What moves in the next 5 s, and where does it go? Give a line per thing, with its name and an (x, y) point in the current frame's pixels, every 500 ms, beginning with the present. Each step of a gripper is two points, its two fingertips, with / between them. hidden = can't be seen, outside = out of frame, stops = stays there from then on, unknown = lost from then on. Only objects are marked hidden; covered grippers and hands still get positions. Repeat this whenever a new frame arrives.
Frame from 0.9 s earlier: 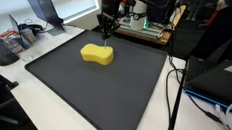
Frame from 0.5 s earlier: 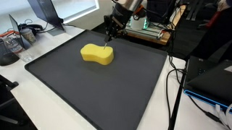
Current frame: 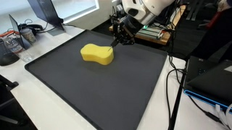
thin wooden stick: (110, 49) (110, 51) (104, 54) (97, 53) (88, 50) (81, 49) (73, 47) (66, 45) (70, 42) (77, 37) (90, 34)
gripper: (113, 43)/(115, 45) (114, 47)/(116, 49) (106, 51)/(107, 52) (95, 49)/(96, 50) (83, 45)/(85, 46) (75, 44)/(76, 45) (68, 41)/(68, 41) (61, 40)/(61, 40) (66, 36)/(65, 36) (72, 29)/(72, 29) (86, 25)/(85, 25)

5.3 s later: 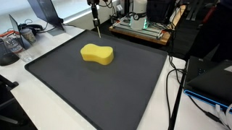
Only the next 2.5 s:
thin wooden stick: (99, 32) (101, 29) (106, 25) (113, 22) (115, 24) (114, 27)
gripper: (97, 26)/(97, 25) (98, 22)/(98, 21) (105, 17)/(105, 17) (113, 13)/(114, 14) (116, 15)/(118, 15) (108, 18)/(110, 18)

